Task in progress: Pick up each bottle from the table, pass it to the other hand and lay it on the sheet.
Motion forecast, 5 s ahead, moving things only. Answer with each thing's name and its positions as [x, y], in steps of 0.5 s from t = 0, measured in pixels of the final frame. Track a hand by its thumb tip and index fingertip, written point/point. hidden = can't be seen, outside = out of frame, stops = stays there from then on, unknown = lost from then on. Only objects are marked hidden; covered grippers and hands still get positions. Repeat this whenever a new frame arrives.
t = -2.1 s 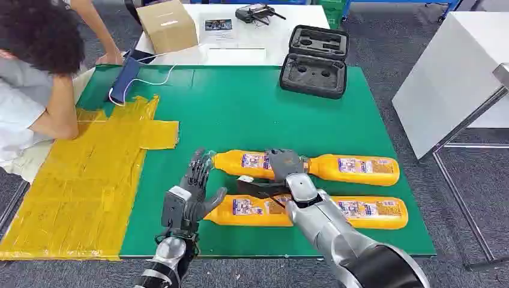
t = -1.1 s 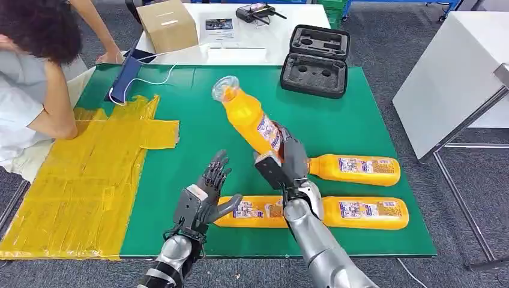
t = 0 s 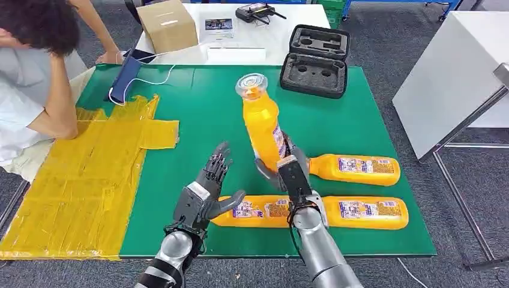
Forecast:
orange detergent bottle: [263, 125] [213, 162] [209, 164] [204, 167] [201, 169] [204, 173] [200, 172] [187, 163] [165, 149] [123, 123] [132, 142]
orange detergent bottle: [247, 211] [247, 211] [247, 211] [247, 211] [247, 211] [247, 211] [245, 210] [241, 208] [237, 207] stops
left robot hand: [244, 192]/[227, 142] [236, 188]/[208, 147] [226, 181]/[200, 138] [216, 175]/[191, 128] [209, 169]/[186, 123] [210, 166]/[192, 133] [206, 160]/[190, 136] [194, 150]/[176, 128] [176, 136]/[155, 115] [150, 116]/[118, 92] [174, 135]/[146, 107]
right robot hand: [257, 160]/[282, 132] [219, 204]/[238, 164] [216, 204]/[234, 165] [213, 204]/[231, 166] [211, 204]/[229, 167] [213, 207]/[231, 169] [214, 208]/[235, 165] [214, 205]/[240, 151] [217, 202]/[249, 138] [230, 193]/[268, 129] [233, 187]/[275, 121]

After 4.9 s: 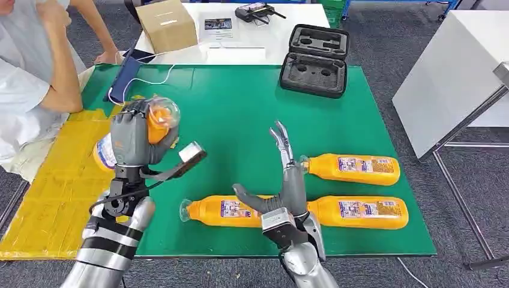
orange detergent bottle: [134, 137] [125, 163] [108, 182] [97, 185] [98, 184] [99, 182] [100, 184] [101, 185] [128, 152] [171, 67] [171, 60]
orange detergent bottle: [236, 211] [236, 211] [236, 211] [236, 211] [237, 211] [237, 211] [237, 208] [238, 206] [239, 196] stops
left robot hand: [175, 129]/[143, 101] [169, 158]/[156, 132] [155, 179]/[152, 146] [156, 180]/[148, 138] [173, 174]/[155, 128] [189, 169]/[163, 118] [172, 167]/[127, 120] [160, 166]/[99, 122] [166, 166]/[108, 120] [169, 167]/[112, 120] [173, 168]/[122, 121]
right robot hand: [235, 186]/[277, 122] [229, 189]/[269, 120] [225, 192]/[263, 122] [227, 200]/[255, 135] [229, 209]/[244, 151] [232, 218]/[234, 167] [241, 222]/[236, 176] [247, 224]/[237, 181] [247, 213]/[238, 182] [247, 213]/[239, 181] [251, 216]/[243, 184]
person's right hand: [38, 8]/[48, 2] [37, 8]/[47, 2] [37, 9]/[48, 2] [44, 13]/[49, 4] [53, 18]/[48, 6] [62, 24]/[48, 8] [112, 101]/[117, 96] [151, 163]/[170, 165] [141, 122]/[159, 125] [144, 56]/[152, 40] [151, 49]/[161, 26]

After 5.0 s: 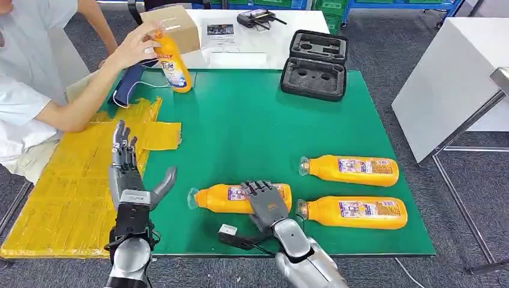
orange detergent bottle: [242, 198] [256, 164] [264, 161] [244, 170] [220, 180] [215, 181] [210, 181] [206, 177] [192, 164] [176, 152] [158, 159]
left robot hand: [173, 168]/[122, 121] [224, 195]/[203, 141] [231, 198]/[212, 144] [231, 197]/[212, 143] [230, 195]/[212, 142] [227, 194]/[212, 148] [222, 190]/[210, 157] [217, 185]/[203, 152] [204, 175]/[198, 142] [191, 166]/[192, 133] [177, 170]/[176, 139]
right robot hand: [251, 216]/[243, 184] [261, 188]/[273, 154] [267, 185]/[280, 151] [252, 194]/[261, 158] [233, 206]/[239, 167] [227, 207]/[234, 169] [225, 209]/[233, 167] [224, 213]/[240, 161] [227, 200]/[253, 144] [231, 187]/[264, 129] [233, 187]/[267, 129]
person's right hand: [151, 49]/[161, 26] [151, 43]/[157, 21] [152, 41]/[157, 19] [150, 39]/[157, 18] [149, 37]/[156, 16] [150, 37]/[157, 16] [148, 36]/[156, 15] [145, 34]/[152, 13] [147, 34]/[154, 14] stops

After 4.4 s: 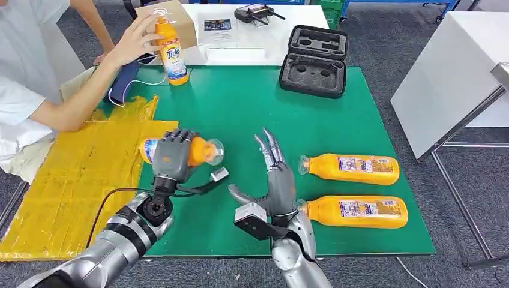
orange detergent bottle: [180, 151] [161, 158] [143, 164] [125, 170] [124, 168] [123, 165] [125, 162] [140, 154] [157, 130] [174, 63] [162, 70]
orange detergent bottle: [352, 169] [350, 169] [348, 168] [347, 168] [347, 168] [348, 168] [348, 169] [348, 169] [349, 169] [353, 167] [369, 160]
left robot hand: [193, 165]/[195, 132] [180, 169]/[179, 138] [166, 173]/[164, 143] [153, 177]/[149, 149] [156, 177]/[152, 144] [159, 177]/[156, 140] [162, 175]/[153, 134] [162, 165]/[127, 124] [169, 160]/[118, 118] [195, 170]/[166, 125] [214, 175]/[189, 132]
right robot hand: [231, 187]/[264, 129] [232, 187]/[266, 129] [234, 186]/[268, 128] [235, 186]/[270, 128] [236, 187]/[270, 129] [236, 188]/[270, 130] [237, 189]/[271, 132] [240, 190]/[273, 133] [252, 188]/[279, 134] [299, 172]/[300, 131] [328, 159]/[338, 122]
person's right hand: [149, 35]/[157, 15] [148, 36]/[155, 16] [147, 36]/[154, 16] [146, 37]/[153, 17] [149, 44]/[158, 28] [153, 51]/[162, 39] [156, 64]/[167, 55] [154, 95]/[171, 89] [151, 109]/[170, 103] [146, 60]/[154, 47] [142, 49]/[152, 34]

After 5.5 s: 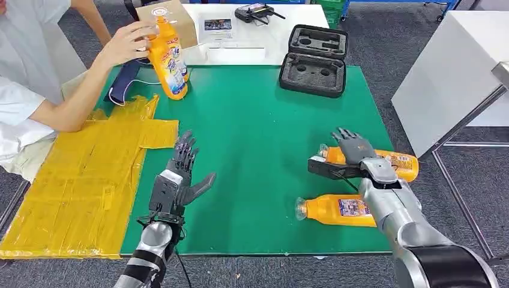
orange detergent bottle: [167, 64] [169, 63] [172, 62] [174, 62] [176, 62] [177, 61] [179, 61] [174, 61] [178, 60] [181, 60] [174, 62]
orange detergent bottle: [370, 162] [371, 162] [371, 161] [371, 160] [371, 160] [371, 164] [371, 164] [342, 161] [317, 147] [280, 140] [237, 148]
left robot hand: [215, 173]/[190, 131] [207, 180]/[181, 138] [207, 180]/[182, 139] [207, 180]/[182, 140] [207, 179]/[182, 140] [210, 177]/[187, 138] [213, 179]/[191, 140] [211, 181]/[187, 142] stops
right robot hand: [328, 161]/[332, 133] [324, 163]/[324, 133] [348, 172]/[353, 140] [366, 177]/[375, 145] [375, 177]/[385, 146] [383, 181]/[395, 154] [386, 182]/[397, 156] [361, 179]/[366, 151] [340, 170]/[345, 138] [301, 168]/[311, 132] [254, 181]/[266, 144]
person's right hand: [146, 46]/[157, 29] [149, 45]/[159, 29] [146, 43]/[154, 29] [147, 42]/[155, 28] [153, 44]/[165, 28] [155, 45]/[169, 28] [157, 45]/[169, 26] [150, 43]/[156, 29] [154, 44]/[160, 27] [157, 44]/[163, 26] [151, 43]/[156, 26]

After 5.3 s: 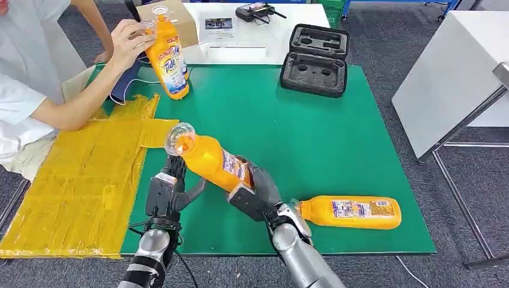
orange detergent bottle: [166, 64] [173, 62] [181, 60] stops
orange detergent bottle: [213, 161] [216, 165] [219, 169] [232, 159] [234, 157] [225, 160] [210, 163] [207, 169] [204, 175] [204, 179] [206, 181]
left robot hand: [204, 179]/[180, 141] [204, 180]/[180, 140] [203, 181]/[181, 140] [231, 196]/[213, 148] [242, 200]/[223, 152] [234, 195]/[212, 152] [216, 186]/[192, 148] [217, 187]/[199, 149] [218, 188]/[206, 150] [217, 185]/[209, 151] [212, 177]/[207, 154]
right robot hand: [231, 195]/[241, 158] [229, 200]/[243, 165] [227, 206]/[245, 173] [237, 196]/[257, 164] [240, 193]/[259, 161] [237, 197]/[253, 162] [231, 204]/[243, 166] [229, 208]/[240, 170] [227, 212]/[238, 174] [226, 215]/[236, 178] [225, 216]/[237, 180]
person's right hand: [146, 43]/[150, 26] [152, 44]/[157, 25] [159, 45]/[165, 25] stops

